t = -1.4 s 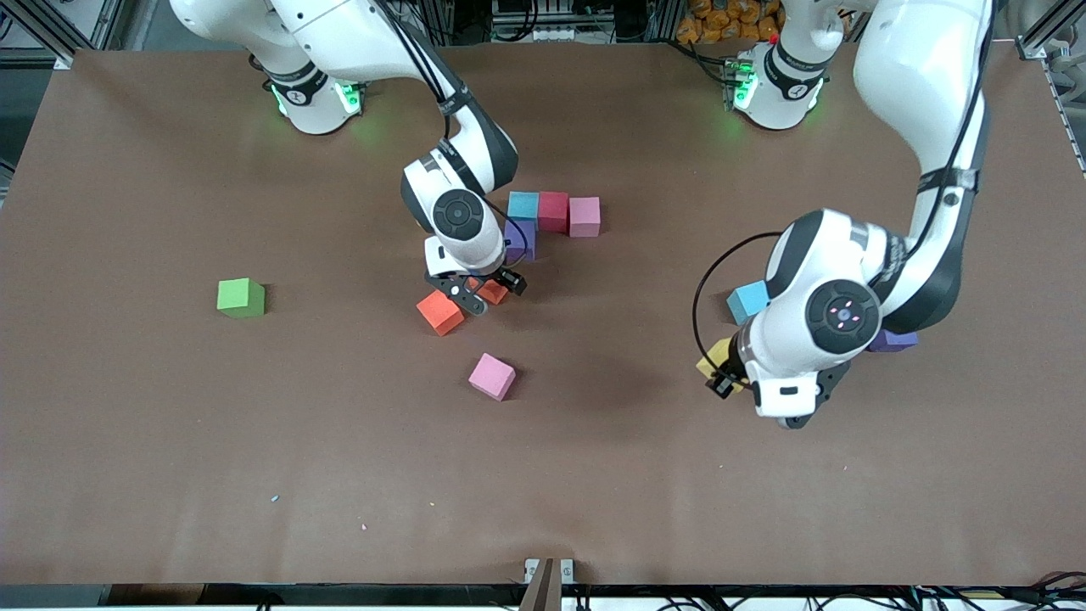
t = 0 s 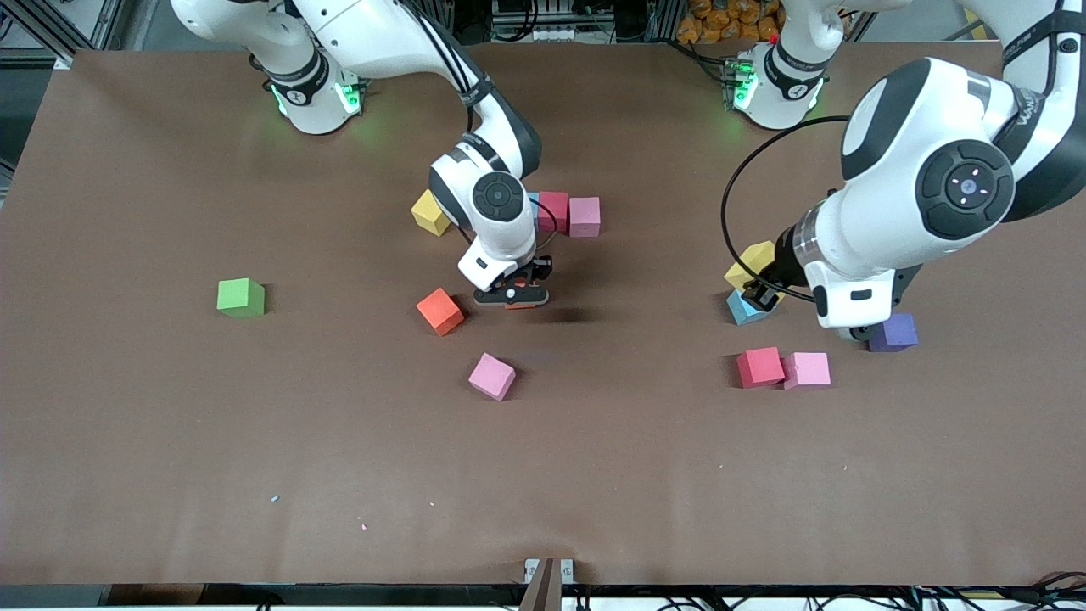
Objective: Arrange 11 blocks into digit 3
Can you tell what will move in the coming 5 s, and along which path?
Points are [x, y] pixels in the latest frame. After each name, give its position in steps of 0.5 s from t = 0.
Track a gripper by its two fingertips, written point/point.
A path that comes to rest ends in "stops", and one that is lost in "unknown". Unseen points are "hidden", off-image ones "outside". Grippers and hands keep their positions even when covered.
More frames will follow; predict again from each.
robot's right gripper: [505, 282]/[529, 281] [501, 277]/[525, 276] [500, 271]/[524, 271] [504, 269]/[528, 270] [504, 269]/[528, 269] [505, 268]/[528, 268] [504, 268]/[528, 268] [505, 267]/[528, 267] [496, 264]/[538, 265] [488, 271]/[532, 273] [445, 301]/[491, 294]

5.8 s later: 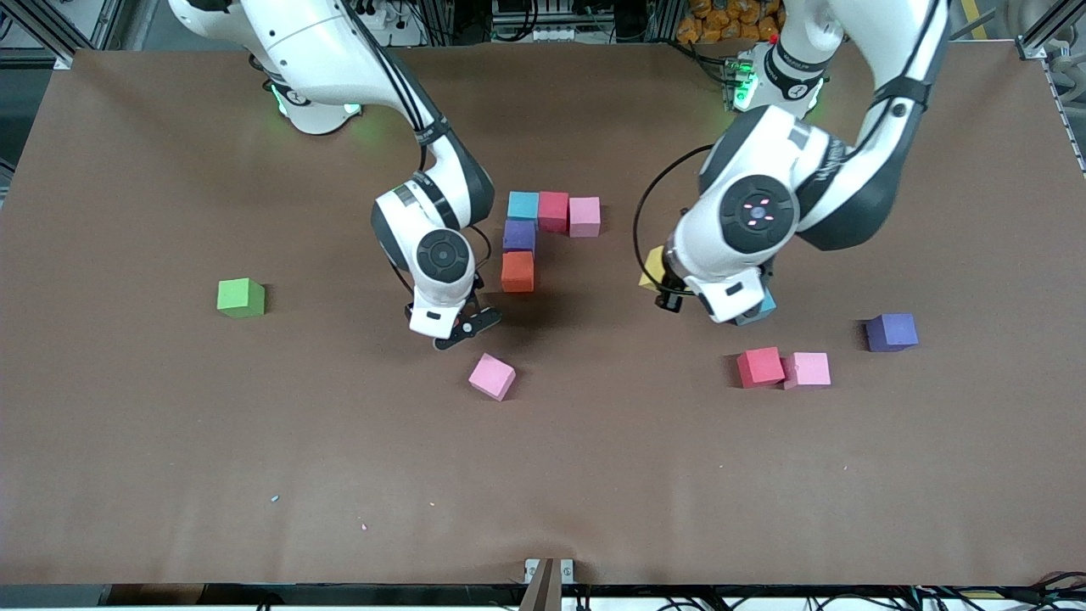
yellow cube: [662, 270] [616, 274] [593, 280] [570, 286] [562, 282] [558, 275] [555, 273] stops
robot's left gripper: [663, 289]/[671, 259] [619, 290]/[622, 261] [587, 291]/[587, 264] [567, 295]/[566, 270] [567, 294]/[563, 270] [559, 286]/[557, 262] [556, 283]/[555, 260] stops
robot's right gripper: [425, 314]/[464, 294] [415, 323]/[453, 300] [429, 315]/[453, 301] [427, 317]/[451, 303] [421, 321]/[444, 308] [413, 327]/[436, 314] stops

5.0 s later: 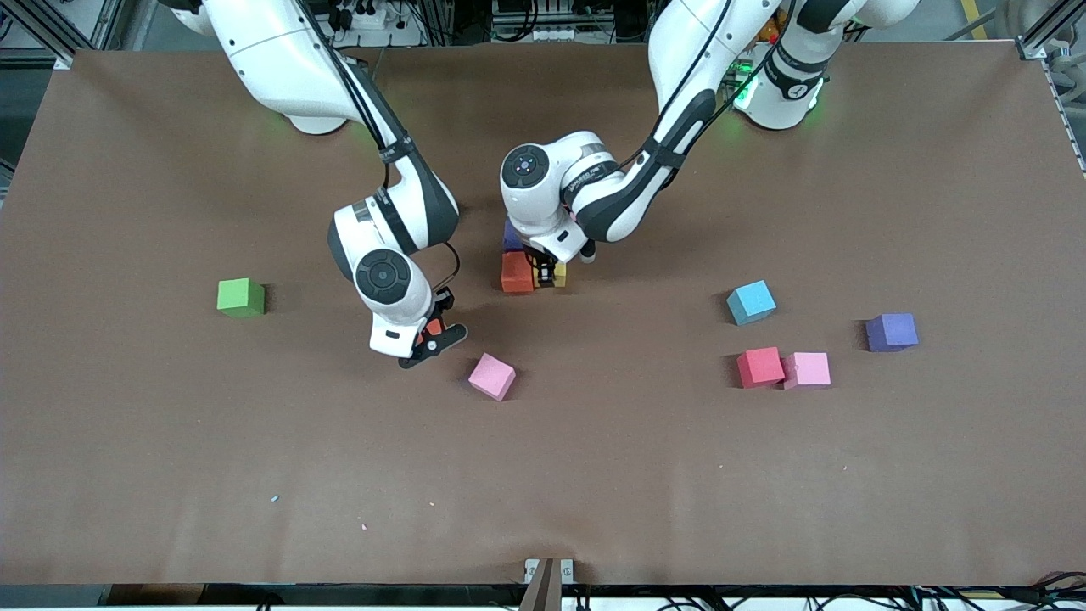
orange cube: [429, 321] [430, 321] [440, 318] [451, 312] [477, 310] [508, 309] stops
light blue cube: [750, 302] [750, 302] [750, 302] [750, 302] [750, 302] hidden [750, 302] [750, 302] [750, 302] [744, 303] [728, 306]
robot's left gripper: [549, 280]/[548, 258] [547, 291]/[545, 252] [549, 289]/[551, 249] [568, 289]/[577, 246] [650, 299]/[675, 254] [732, 311]/[775, 281] [740, 319]/[782, 294] [734, 314]/[774, 295] [738, 311]/[780, 294] [741, 309]/[765, 298] [727, 314]/[746, 296]
robot's right gripper: [412, 327]/[435, 314] [412, 328]/[436, 315] [424, 314]/[450, 307] [436, 307]/[462, 306] [463, 302]/[490, 305] [495, 301]/[521, 304] stops

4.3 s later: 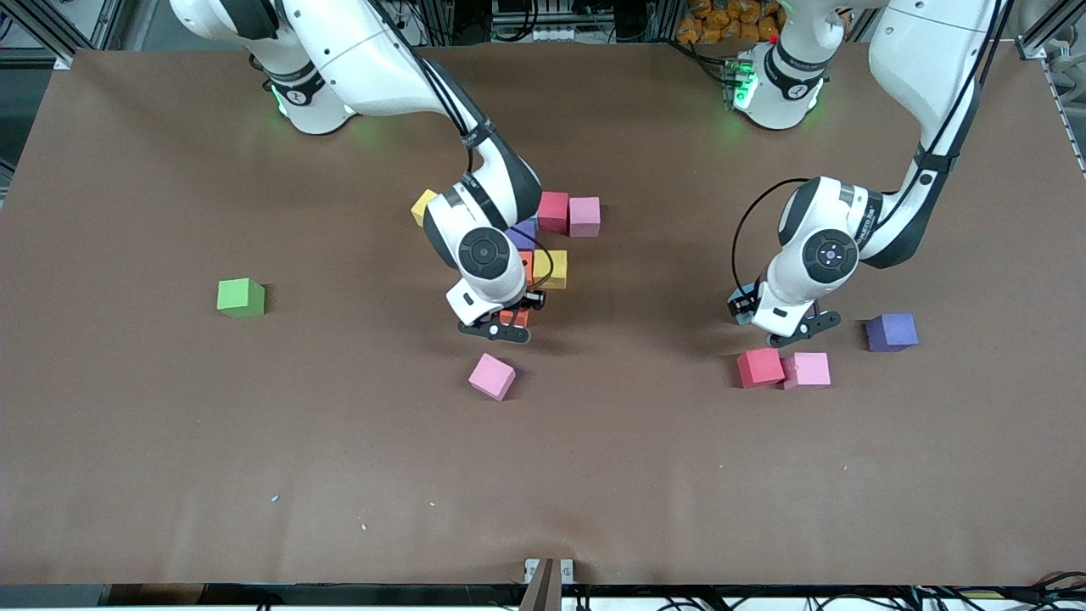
light blue cube: [750, 302] [734, 305] [715, 307] [677, 294] [653, 286] [635, 284] [615, 282] [611, 283] [605, 283] [599, 282] [592, 280]
robot's left gripper: [740, 310]/[774, 297] [733, 311]/[754, 296] [714, 318]/[728, 298] [675, 308]/[683, 285] [652, 299]/[659, 276] [634, 297]/[639, 273] [616, 294]/[619, 270] [611, 296]/[614, 272] [606, 295]/[607, 271] [602, 296]/[602, 272] [594, 291]/[593, 267]

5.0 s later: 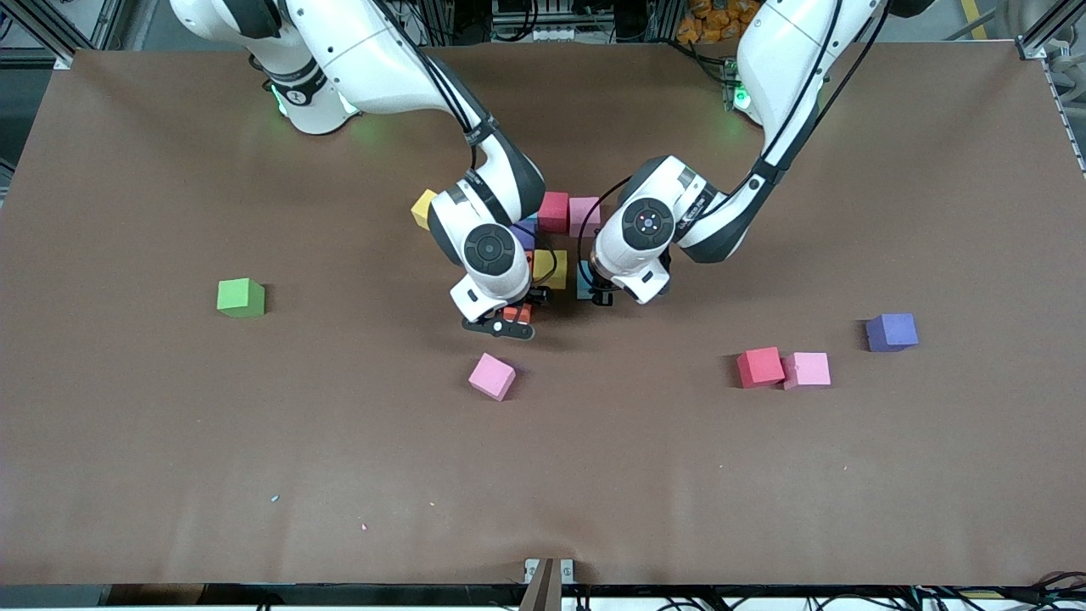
pink cube: [492, 377] [492, 377] [492, 377] [492, 377] [492, 377] [492, 377] [492, 377] [494, 376] [493, 374] [500, 368] [511, 359]
robot's left gripper: [594, 291]/[593, 267] [591, 288]/[590, 264] [590, 287]/[590, 263] [587, 285]/[587, 261] [584, 283]/[584, 259] [583, 284]/[584, 260] [584, 285]/[584, 260] [584, 290]/[588, 248] [600, 289]/[611, 245] [658, 312]/[679, 266] [704, 340]/[733, 297]
robot's right gripper: [494, 296]/[536, 302] [492, 299]/[535, 306] [481, 310]/[523, 326] [467, 347]/[505, 370] [464, 367]/[499, 393] [467, 371]/[502, 396] [468, 371]/[503, 392] [479, 371]/[504, 386] [479, 370]/[504, 380] [492, 363]/[519, 366] [496, 360]/[523, 360]

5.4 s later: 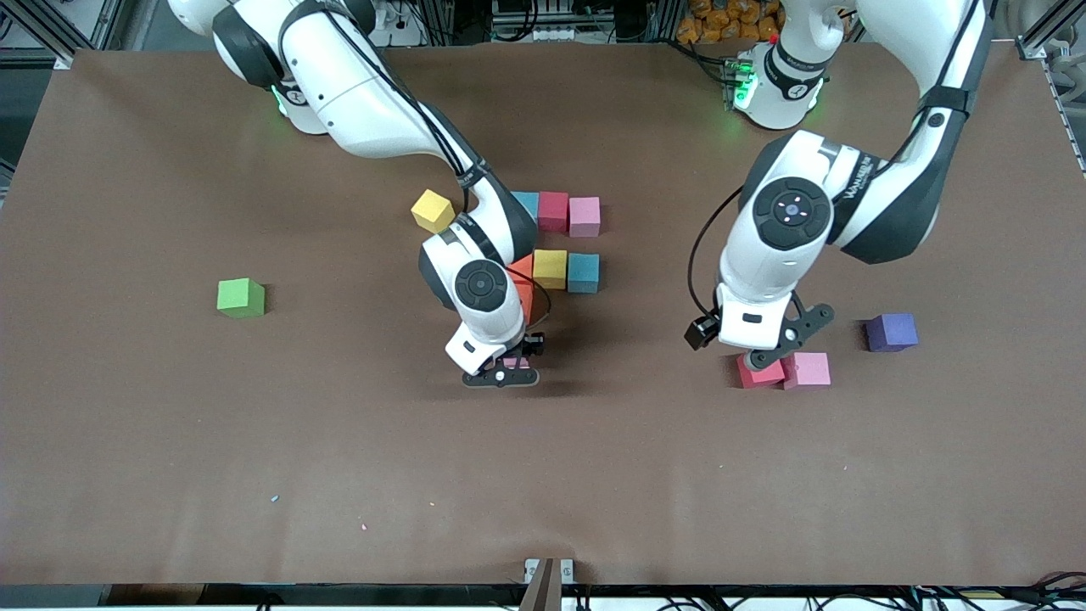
robot's left gripper: [705, 342]/[749, 312] [747, 351]/[804, 334] [783, 350]/[844, 338] [800, 358]/[860, 351] [781, 379]/[836, 371] [766, 387]/[819, 378] [750, 386]/[800, 379] [743, 378]/[791, 373] [741, 375]/[788, 370] [749, 376]/[793, 371] [750, 374]/[786, 371]
robot's right gripper: [497, 357]/[524, 356] [497, 349]/[524, 348] [498, 342]/[525, 340] stops

